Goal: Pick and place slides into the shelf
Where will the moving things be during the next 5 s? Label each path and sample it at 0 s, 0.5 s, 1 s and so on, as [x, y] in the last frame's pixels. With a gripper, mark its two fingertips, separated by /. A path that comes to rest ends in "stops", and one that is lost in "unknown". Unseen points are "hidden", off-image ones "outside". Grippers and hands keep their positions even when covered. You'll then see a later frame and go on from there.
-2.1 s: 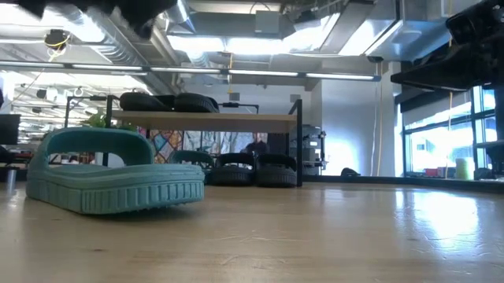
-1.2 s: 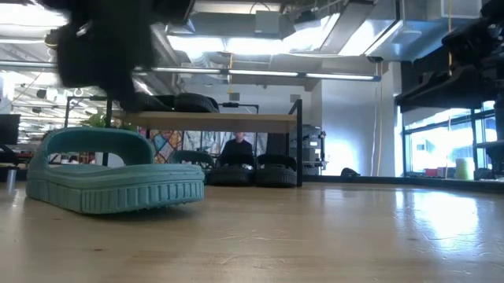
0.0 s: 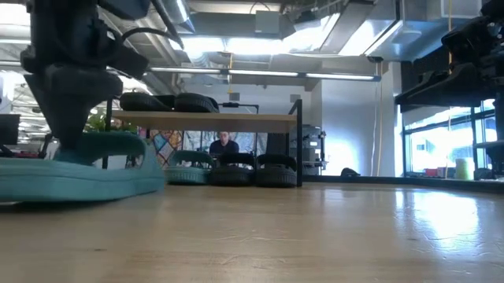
teal slide sandal: [79, 171] [87, 169] [88, 169] [88, 169] [83, 169] [73, 169] [63, 168] [63, 168] [63, 168] [77, 169] [91, 169]
robot's left gripper: [60, 139]/[68, 150] [61, 134]/[69, 146] [137, 80]/[140, 79] [193, 121]/[191, 120] [174, 163]/[169, 166] [155, 177]/[148, 182] [138, 179]/[131, 185] [134, 104]/[120, 90] outside outside [19, 174]/outside

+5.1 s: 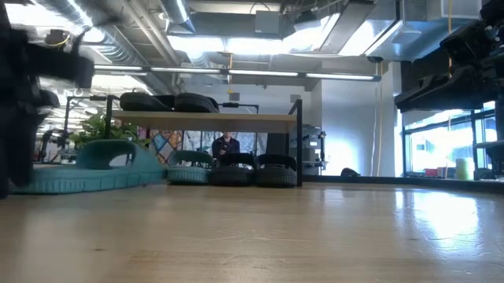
teal slide sandal: [94, 169] [99, 168] [90, 168] [90, 168] [90, 168] [105, 167] [124, 167] [138, 167] [143, 167] stops
robot's left gripper: [24, 183]/outside [22, 189]/outside [15, 156]/outside outside outside [37, 182]/[24, 186] [75, 178]/[73, 182] [106, 175]/[108, 178] [124, 171]/[128, 174] [134, 139]/[127, 123] [170, 33]/[160, 18]
robot's right gripper: [408, 106]/[397, 107] [409, 107]/[397, 108] [409, 107]/[397, 108] [409, 107]/[397, 107] [409, 107]/[397, 107] [409, 107]/[397, 107] [409, 107]/[397, 107] [409, 108]/[397, 107] [409, 108]/[397, 107] [403, 89]/[392, 92] [401, 53]/[394, 58]

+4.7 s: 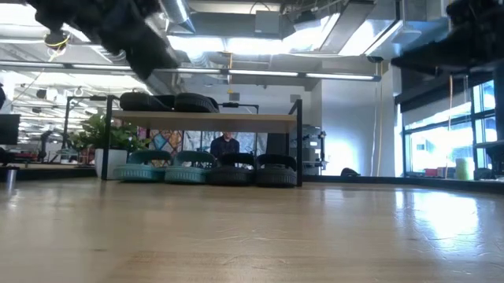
robot's left gripper: [176, 70]/[165, 53] [156, 34]/[148, 19] [134, 41]/[122, 25] [133, 54]/[122, 39] [133, 68]/[122, 54] [136, 72]/[125, 62] stops
robot's right gripper: [400, 62]/[390, 67] [396, 58]/[390, 63] [389, 76]/[385, 80] [385, 86]/[381, 90] [386, 94]/[382, 99] stops

